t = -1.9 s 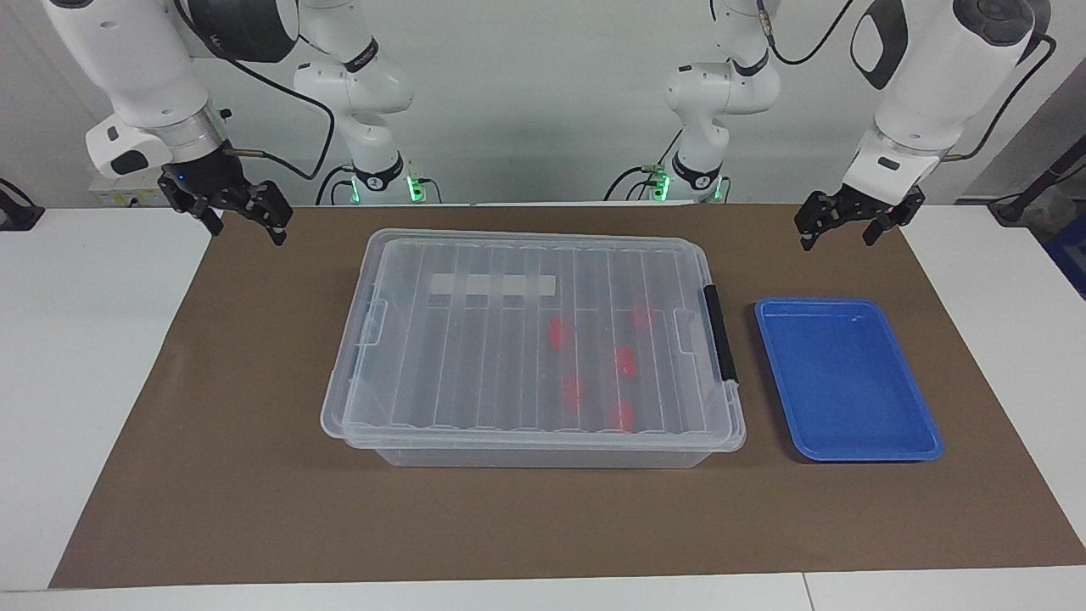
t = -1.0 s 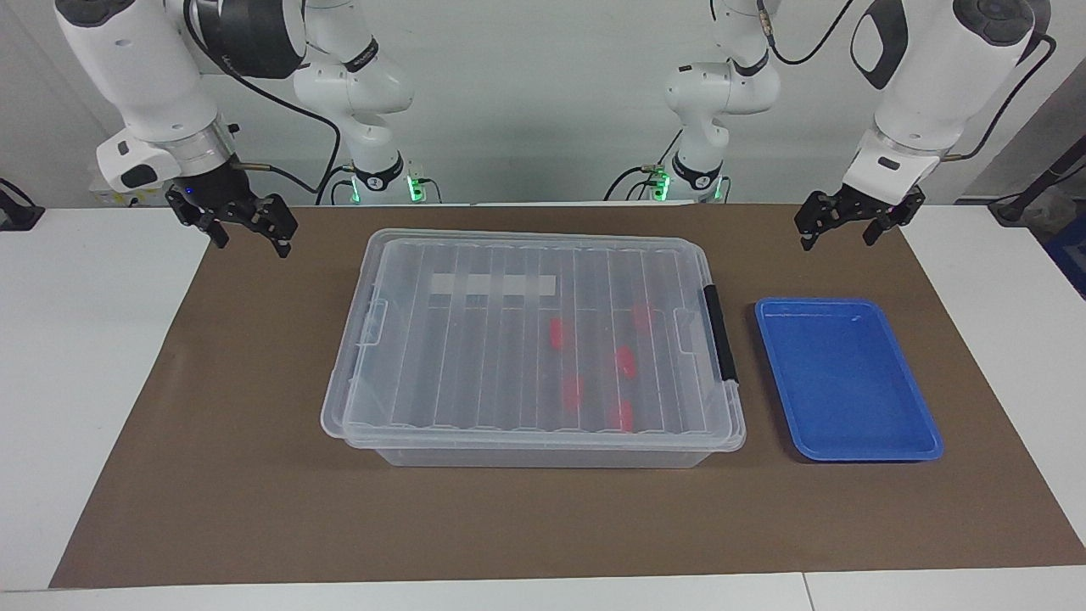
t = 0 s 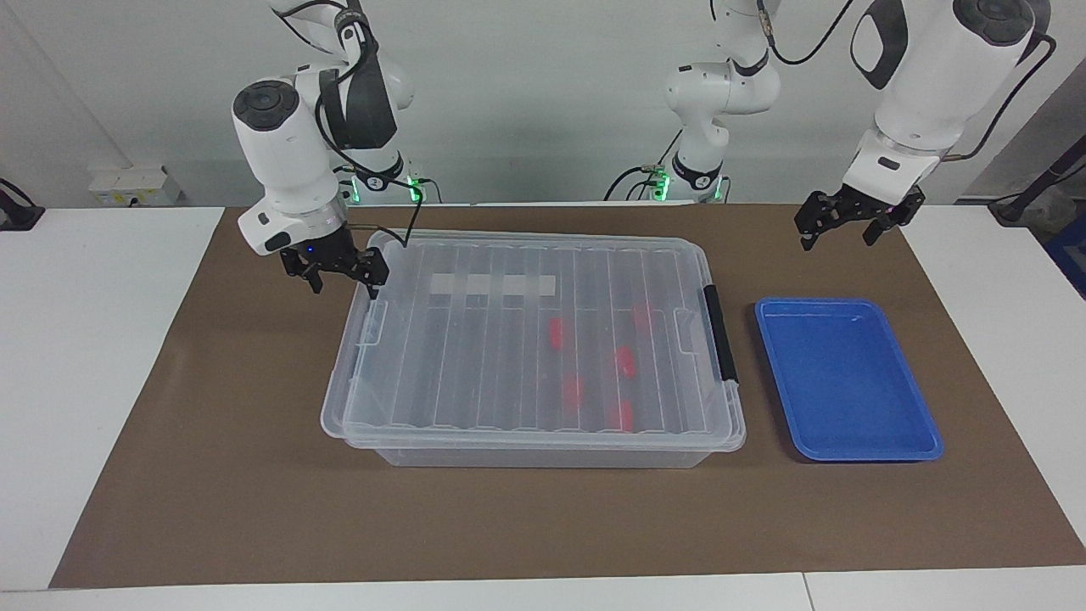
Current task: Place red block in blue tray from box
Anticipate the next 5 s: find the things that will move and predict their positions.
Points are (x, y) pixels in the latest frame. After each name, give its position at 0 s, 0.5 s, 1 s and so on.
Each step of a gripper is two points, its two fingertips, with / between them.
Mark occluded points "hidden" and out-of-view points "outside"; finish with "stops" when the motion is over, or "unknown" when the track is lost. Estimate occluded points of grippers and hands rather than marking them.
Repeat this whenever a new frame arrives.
clear plastic box lid: (533, 333) (532, 333) (486, 333) (450, 331) (396, 329) (387, 328) stops
red block: (624, 362) (624, 362) (624, 362) (624, 362) (624, 362) (624, 362) (624, 362) (624, 362) (626, 362) (636, 339) (722, 275)
robot's left gripper: (810, 245)/(868, 240) (810, 245)/(868, 240) (810, 245)/(868, 240) (806, 245)/(864, 240) (785, 261)/(819, 239) (690, 307)/(718, 284) (640, 344)/(668, 324) (617, 386)/(647, 370) (620, 382)/(635, 374) (627, 371)/(639, 362) (725, 298)/(731, 286)
robot's right gripper: (321, 290)/(373, 296) (321, 283)/(372, 288) (278, 283)/(329, 287) (232, 281)/(284, 284) (194, 277)/(247, 277) (183, 275)/(237, 276) (161, 266)/(218, 267) (188, 231)/(249, 240) (226, 221)/(286, 232) (256, 221)/(313, 235) (257, 222)/(312, 237)

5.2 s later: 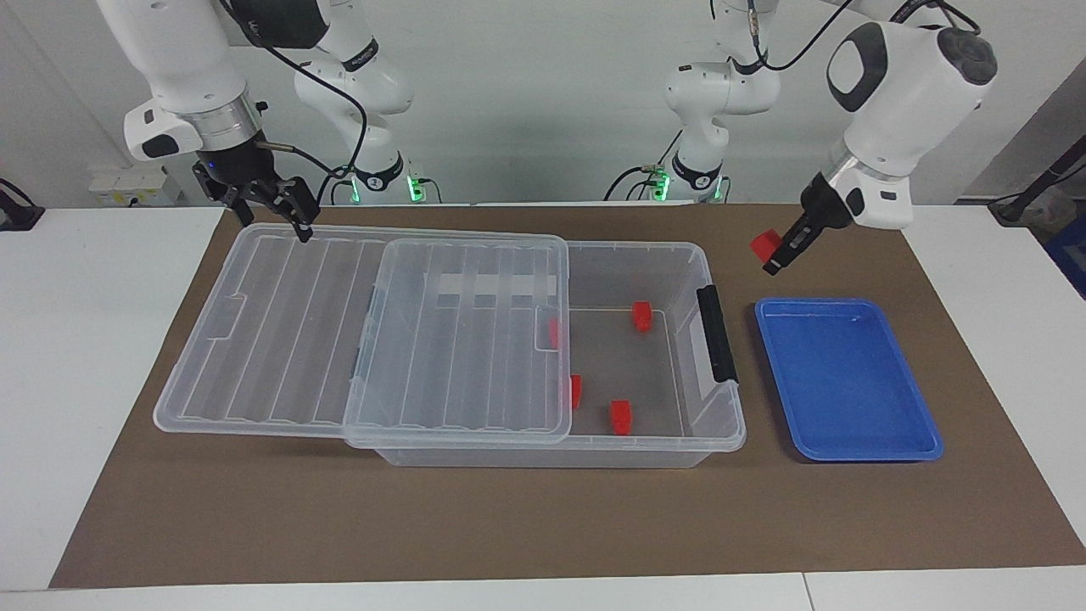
red block: (767, 246) (787, 245) (806, 245) (814, 247) (818, 250) (821, 253) (842, 274) (855, 291) (853, 294) (859, 313) (862, 348)
robot's left gripper: (770, 272)/(778, 262) (806, 267)/(817, 259) (806, 267)/(817, 259) (817, 269)/(831, 262) (817, 269)/(831, 262) (819, 270)/(833, 263) (847, 297)/(865, 295) (844, 299)/(862, 298) (847, 301)/(865, 300) (851, 334)/(869, 333) (863, 365)/(880, 363)

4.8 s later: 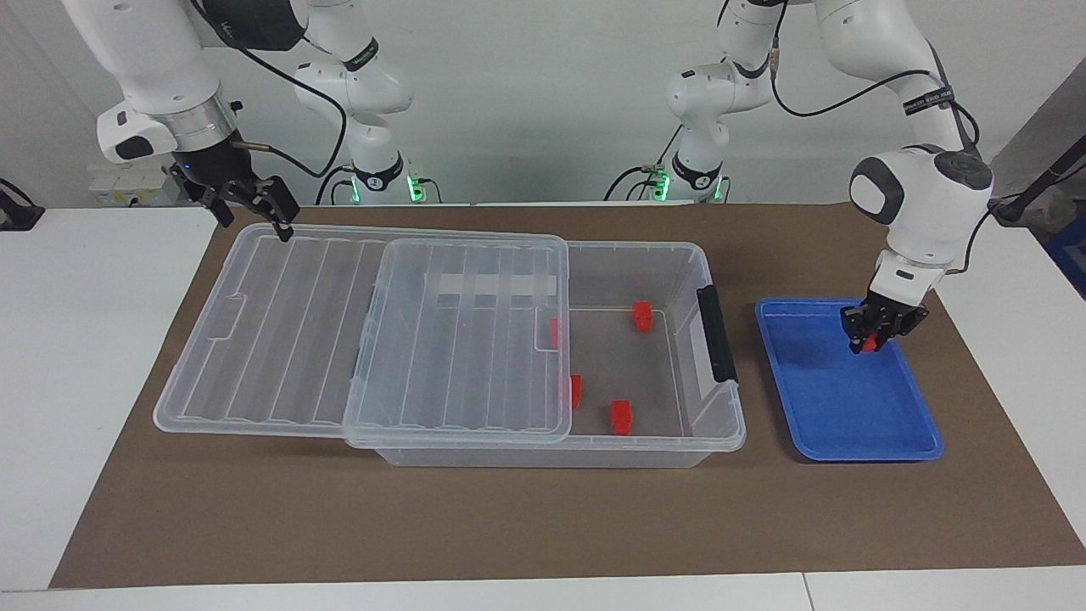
clear plastic box lid: (383, 328) (383, 328) (383, 328) (383, 328) (383, 328) (383, 328) (383, 328) (383, 328) (383, 328) (385, 328) (409, 329)
red block: (865, 341) (855, 361) (847, 376) (844, 377) stops
robot's left gripper: (859, 352)/(876, 350) (851, 383)/(868, 381) (840, 387)/(856, 385) (838, 387)/(854, 385) (830, 386)/(864, 382) (826, 380)/(870, 374) (839, 310)/(888, 305) (838, 206)/(891, 202) (827, 186)/(883, 183) (816, 210)/(875, 210) (798, 229)/(856, 230)
robot's right gripper: (231, 223)/(286, 236) (231, 223)/(286, 236) (231, 223)/(286, 236) (230, 223)/(285, 236) (225, 222)/(280, 237) (220, 225)/(274, 240) (205, 237)/(257, 253) (190, 270)/(215, 276) (177, 315)/(177, 315) (188, 325)/(188, 325) (221, 320)/(221, 321)

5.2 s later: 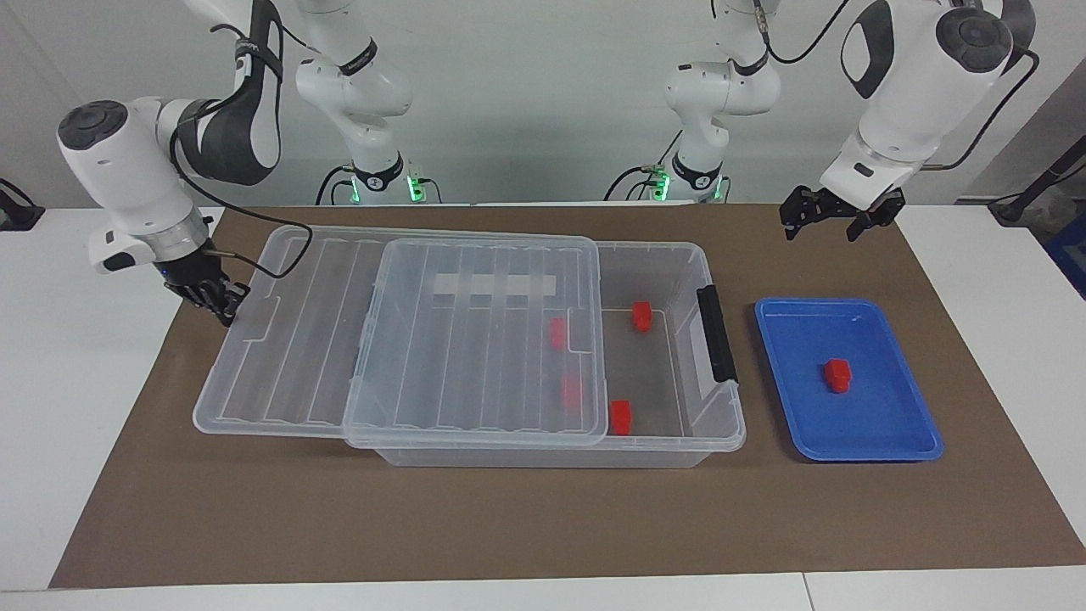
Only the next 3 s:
clear plastic box lid: (417, 329) (491, 333) (528, 333) (545, 336) stops
robot's left gripper: (792, 237)/(848, 237) (797, 225)/(855, 225) (798, 226)/(854, 221) (805, 238)/(862, 232) (802, 240)/(861, 237) (805, 241)/(864, 239) (812, 241)/(870, 238)
robot's right gripper: (239, 322)/(240, 323) (312, 324)/(313, 324) (342, 320)/(342, 320) (349, 317)/(349, 317) (293, 296)/(318, 298) (206, 265)/(263, 275) (229, 231)/(287, 242)

